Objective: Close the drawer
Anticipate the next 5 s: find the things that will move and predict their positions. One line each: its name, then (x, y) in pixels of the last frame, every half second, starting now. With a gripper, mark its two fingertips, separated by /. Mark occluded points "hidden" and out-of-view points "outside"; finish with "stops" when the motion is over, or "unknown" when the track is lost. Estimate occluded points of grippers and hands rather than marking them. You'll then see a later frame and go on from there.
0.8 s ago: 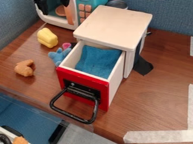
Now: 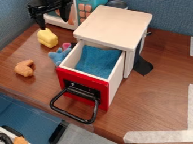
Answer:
red-fronted drawer with black handle: (92, 75) (92, 75) (92, 75) (92, 75) (92, 75) (92, 75) (92, 75) (92, 75) (93, 74) (95, 71) (98, 66)
black robot gripper: (43, 29)/(66, 22) (39, 36)/(65, 28) (36, 54)/(67, 50) (31, 70)/(64, 69) (29, 87)/(60, 90) (28, 101)/(57, 106) (27, 113)/(55, 121) (27, 117)/(55, 127) (29, 116)/(56, 126) (33, 113)/(59, 123) (40, 110)/(65, 119)

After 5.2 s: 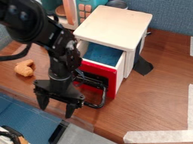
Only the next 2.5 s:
red-fronted drawer with black handle: (100, 64) (105, 56) (110, 48) stops
black robot gripper: (43, 110)/(67, 118) (53, 99)/(77, 105) (60, 84)/(84, 89) (58, 78)/(82, 82) (50, 63)/(77, 65) (48, 59)/(76, 62)

